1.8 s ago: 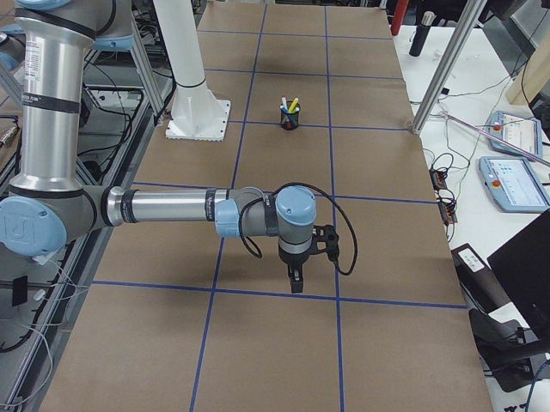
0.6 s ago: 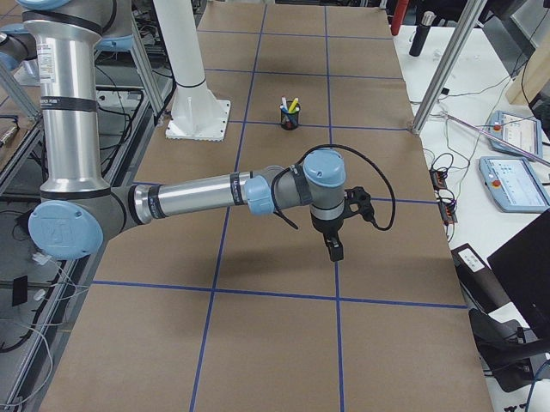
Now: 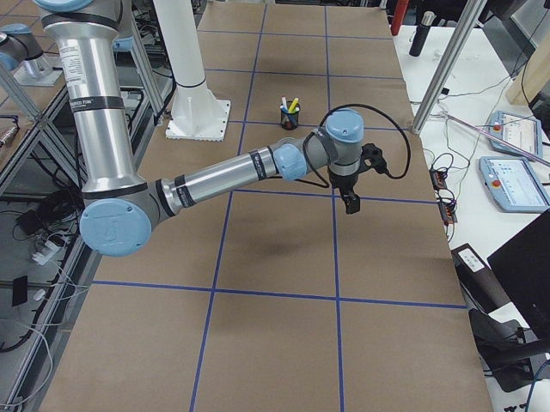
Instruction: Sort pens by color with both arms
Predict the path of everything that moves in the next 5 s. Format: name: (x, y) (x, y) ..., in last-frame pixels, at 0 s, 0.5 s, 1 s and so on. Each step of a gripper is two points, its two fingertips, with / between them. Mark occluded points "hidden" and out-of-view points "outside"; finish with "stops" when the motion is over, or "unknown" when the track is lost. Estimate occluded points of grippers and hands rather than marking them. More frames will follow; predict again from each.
robot's left gripper: outside/(326, 1) (335, 0)/(329, 7) (335, 4)/(329, 10) stops
robot's right gripper: (336, 189)/(349, 212) (334, 135)/(341, 156) (318, 106)/(318, 126) (303, 98)/(299, 116) (289, 99)/(287, 113) (281, 100)/(279, 111) (283, 102)/(283, 111) stops

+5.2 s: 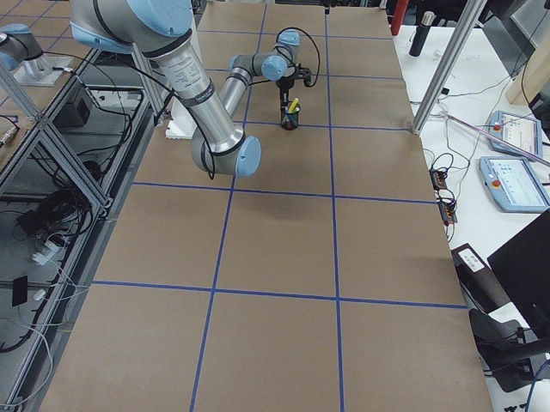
blue pen: (289, 116) (291, 107) (292, 97) (300, 94) (328, 108) (355, 122) (365, 136) (369, 149) (368, 153) stops
robot's left gripper: (334, 8)/(328, 14) (334, 8)/(328, 14) (334, 8)/(328, 14) (334, 8)/(328, 14) (334, 8)/(328, 14) (334, 8)/(328, 14) (334, 9)/(328, 16) (335, 10)/(329, 17) (335, 11)/(329, 17) (336, 10)/(331, 17) (336, 23)/(333, 29)
robot's right gripper: (282, 107)/(283, 111) (284, 102)/(284, 105) (282, 87)/(282, 89) (289, 82)/(289, 85) (314, 96)/(314, 98) (344, 115)/(345, 118) (358, 134)/(358, 136) (358, 146)/(358, 148) (357, 148)/(358, 151) (356, 139)/(358, 152) (355, 140)/(357, 154)

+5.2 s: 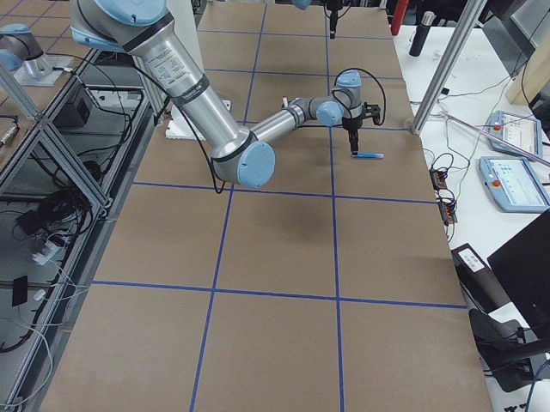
white marker with red cap: (288, 112) (288, 112) (288, 112) (288, 112) (288, 112) (288, 112) (289, 112) (291, 104) (293, 96) (296, 88) (305, 87)
robot's left gripper: (334, 34)/(333, 40) (318, 61)/(317, 66) (296, 79)/(296, 85) (285, 92)/(283, 96) (283, 96)/(282, 100) (283, 99)/(282, 102) (282, 100)/(282, 102) (281, 97)/(281, 99) (283, 87)/(282, 88) (287, 75)/(287, 76) (295, 75)/(295, 75)
robot's right gripper: (353, 140)/(355, 155) (349, 145)/(351, 162) (349, 148)/(352, 165) stops

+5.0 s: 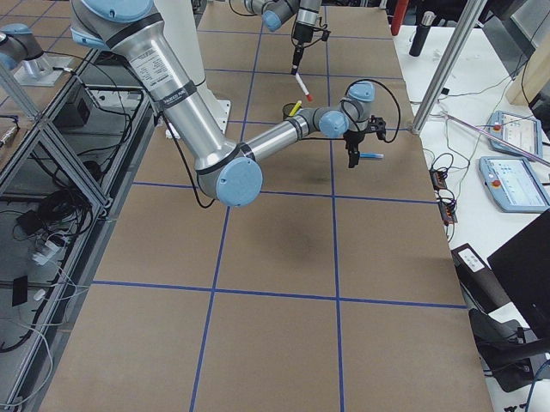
white marker with red cap: (303, 87) (325, 94) hidden hidden (355, 134) (358, 142) stops
robot's left gripper: (295, 74)/(294, 75) (313, 83)/(313, 84) (337, 98)/(338, 99) (352, 117)/(352, 118) (348, 134)/(348, 136) (349, 136)/(350, 138) (350, 134)/(351, 139) (349, 127)/(351, 134) (343, 102)/(344, 109) (334, 65)/(332, 71) (329, 45)/(324, 50)
robot's right gripper: (348, 150)/(351, 167) (347, 153)/(349, 170) (346, 154)/(349, 171) (346, 155)/(349, 172) (346, 155)/(349, 172) (346, 155)/(349, 172) (346, 154)/(349, 171) (346, 149)/(350, 166) (345, 140)/(348, 158) (335, 122)/(335, 140) (317, 104)/(316, 122)

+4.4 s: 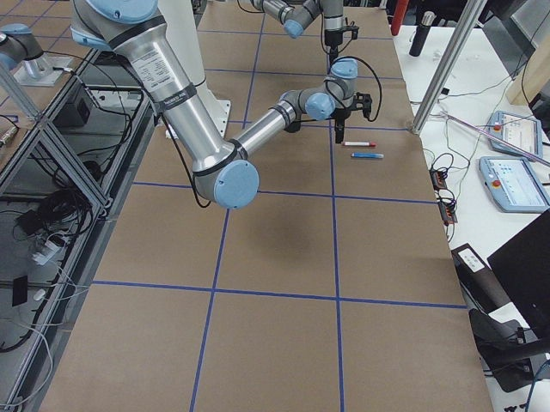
green pen: hidden hidden hidden (293, 116) (293, 116) (293, 116) (293, 114) (294, 111) (295, 108) (316, 105) (337, 103)
robot's left gripper: (336, 71)/(334, 78) (329, 46)/(325, 51) stops
robot's right gripper: (338, 125)/(339, 143) (319, 106)/(319, 124) (305, 99)/(305, 117) (303, 101)/(304, 113) (305, 104)/(305, 115) (302, 106)/(303, 115) (301, 108)/(301, 114) (301, 107)/(301, 111) (305, 97)/(305, 100) (319, 79)/(319, 83) (340, 78)/(340, 81)

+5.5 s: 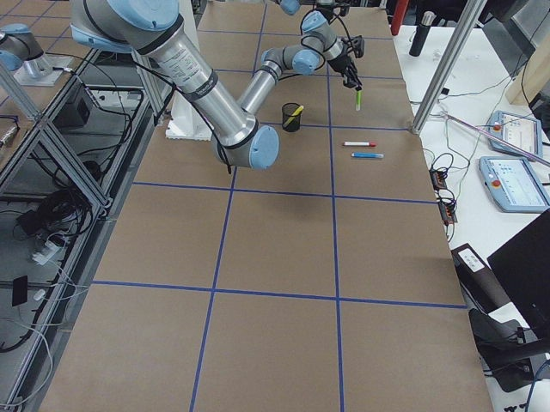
green pen: (358, 100) (363, 109) (368, 118) (367, 125) (362, 131) (356, 137) stops
robot's left gripper: (325, 45)/(320, 50) (325, 45)/(320, 50) (325, 46)/(320, 51) (323, 46)/(318, 51) (323, 46)/(318, 50) (322, 46)/(319, 50) (317, 57)/(317, 61) (317, 76)/(318, 83) (311, 94)/(311, 104) (305, 102)/(305, 110) (304, 104)/(304, 109)
robot's right gripper: (360, 87)/(360, 90) (374, 97)/(374, 100) (376, 104)/(375, 106) (373, 109)/(371, 115) (373, 104)/(370, 115) (375, 103)/(374, 117) (370, 117)/(373, 132) (361, 135)/(366, 153) (359, 139)/(365, 158) stops

